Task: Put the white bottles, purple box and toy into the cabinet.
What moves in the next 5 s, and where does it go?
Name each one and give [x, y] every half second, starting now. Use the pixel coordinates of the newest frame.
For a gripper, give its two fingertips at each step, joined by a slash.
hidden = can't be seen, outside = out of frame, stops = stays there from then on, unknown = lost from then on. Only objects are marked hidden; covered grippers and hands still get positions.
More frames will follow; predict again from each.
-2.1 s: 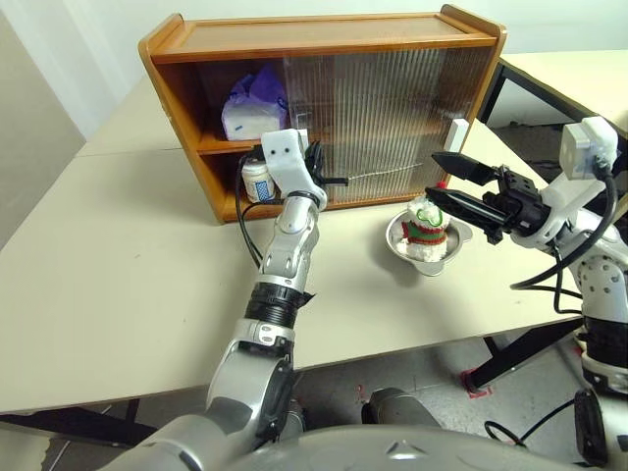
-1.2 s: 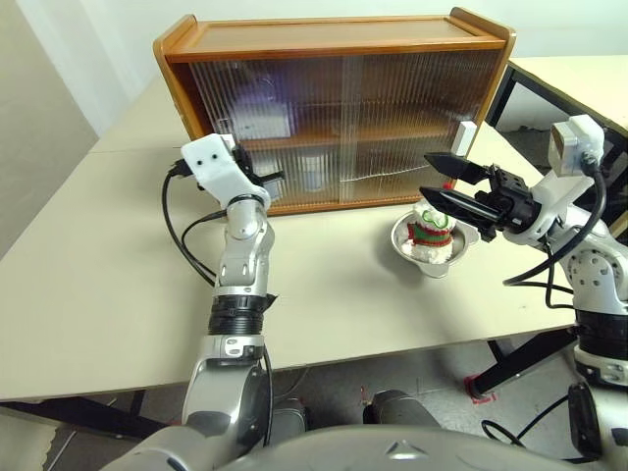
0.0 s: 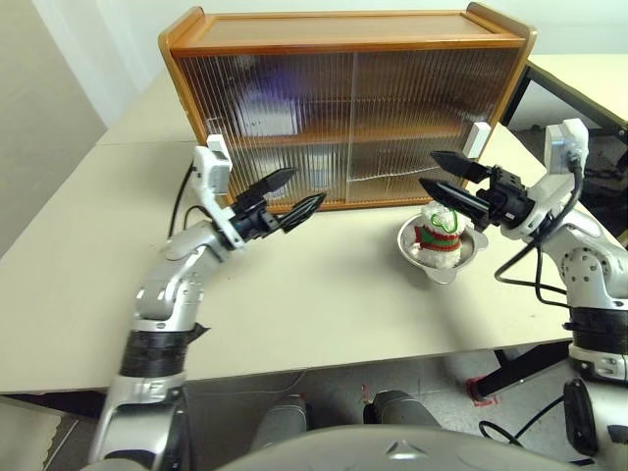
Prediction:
cracked ribbed glass sliding door: [416, 127] [416, 127] [416, 127] [416, 127] [389, 126] [351, 127] [318, 128] [293, 130] stops
left gripper: [297, 170]/[327, 193] [264, 167]/[286, 194] [266, 163]/[286, 194] [265, 161]/[286, 192] [264, 161]/[285, 192] [262, 159]/[284, 190] [259, 159]/[282, 190] [256, 160]/[280, 190] [266, 158]/[289, 190] [277, 162]/[297, 194] [276, 161]/[295, 194]
right gripper: [430, 153]/[419, 179] [466, 143]/[442, 159] [490, 140]/[479, 145] [487, 128]/[482, 133] [457, 129]/[454, 135] [415, 138]/[412, 144] [390, 140]/[387, 146] [374, 141]/[370, 146] [422, 123]/[413, 126] [475, 154]/[450, 168] [467, 203]/[449, 221]

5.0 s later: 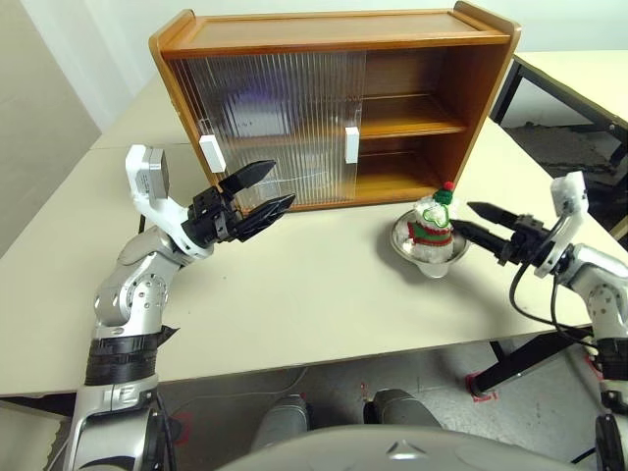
white plush toy with green hat: [434, 231] [432, 230] [430, 229] [431, 209] [435, 161] [439, 113] [425, 97] [415, 92] [413, 91] [413, 90] [407, 90]
left gripper: [276, 161]/[295, 194] [274, 161]/[294, 194] [272, 160]/[292, 193] [272, 161]/[293, 193] [274, 162]/[295, 194] [276, 164]/[296, 195] [268, 165]/[291, 196] stops
right gripper: [467, 203]/[449, 221] [456, 219]/[438, 238] [449, 218]/[431, 233] [446, 201]/[432, 210] [450, 156]/[437, 163] [453, 110]/[442, 115] [441, 91]/[429, 97] [430, 85]/[418, 91] [429, 85]/[416, 91] [435, 83]/[415, 90] [445, 83]/[410, 95]

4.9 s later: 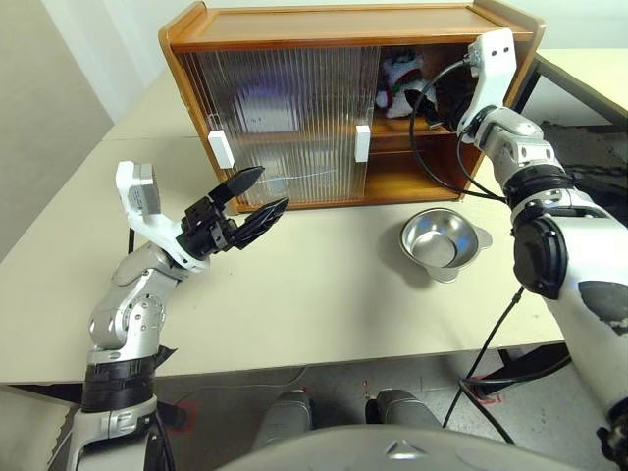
steel bowl with ears: [436, 240] [436, 240] [436, 240] [436, 240] [436, 240] [436, 240] [432, 234] [433, 234] [433, 231] [427, 225] [434, 227]
right gripper: [442, 80]/[405, 91] [459, 94]/[427, 109] [489, 152]/[460, 151] [484, 175]/[490, 194] [474, 220]/[476, 246] [461, 222]/[463, 250] [466, 227]/[468, 233] [467, 227]/[469, 233] [467, 220]/[469, 226] [457, 203]/[460, 210] [461, 216]/[466, 229]

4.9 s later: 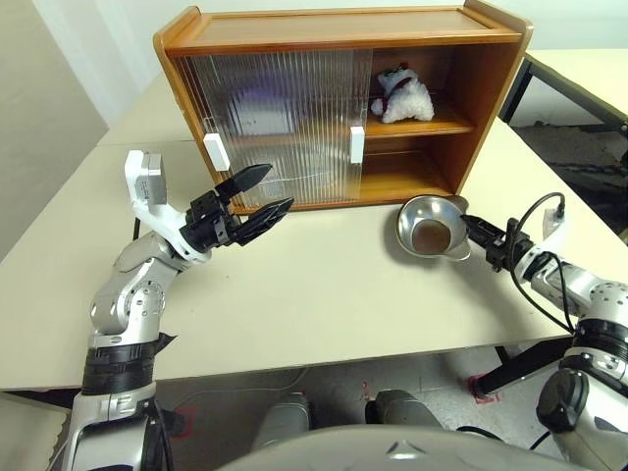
steel bowl with ears: [433, 227] [439, 230] [441, 231] [441, 231] [441, 231] [435, 228] [434, 221] [435, 211] [427, 193] [414, 169] [405, 162]
left gripper: [273, 165]/[294, 197] [273, 164]/[294, 197] [274, 165]/[295, 198] [275, 168]/[296, 201] [276, 169]/[296, 202] [276, 170]/[297, 203] [276, 170]/[298, 204] [277, 172]/[299, 205] [282, 173]/[302, 206] [272, 177]/[295, 212] [259, 179]/[285, 212]
right gripper: [460, 216]/[464, 226] [466, 216]/[472, 240] [474, 222]/[476, 249] [473, 239]/[468, 267] [471, 241]/[465, 268] [465, 238]/[459, 266] [454, 239]/[453, 255] [453, 232]/[456, 240] [444, 215]/[447, 221] [427, 188]/[429, 194] [411, 178]/[413, 184]

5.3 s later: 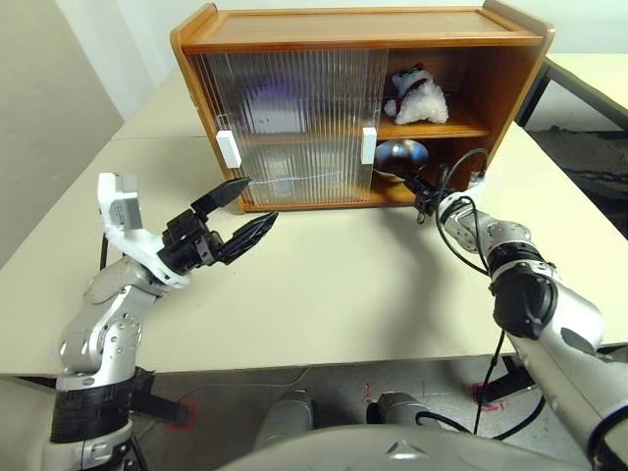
cracked ribbed glass sliding door: [293, 130] [293, 130] [293, 130] [293, 130] [293, 130] [293, 130] [309, 129] [343, 128] [379, 126] [406, 125] [422, 125]
left gripper: [251, 179]/[279, 212] [254, 178]/[280, 212] [259, 174]/[285, 209] [265, 171]/[289, 206] [266, 172]/[289, 206] [265, 173]/[289, 206] [265, 173]/[289, 206] [268, 172]/[291, 206] stops
right gripper: [401, 175]/[403, 181] [403, 184]/[401, 190] [403, 196]/[397, 202] [403, 208]/[394, 214] [355, 181]/[350, 184] [334, 144]/[329, 147] [356, 141]/[351, 144] [394, 138]/[389, 141] [432, 134]/[425, 136] [453, 132]/[446, 134] [464, 128]/[454, 129]

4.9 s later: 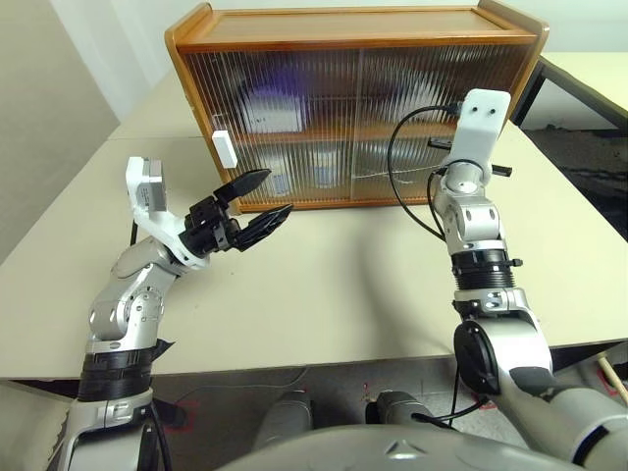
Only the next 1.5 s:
left gripper: [272, 170]/[293, 204] [273, 170]/[294, 204] [269, 172]/[292, 204] [247, 179]/[273, 205]
right gripper: [466, 131]/[458, 132] [462, 120]/[443, 117] [489, 120]/[449, 119] [523, 154]/[477, 155]

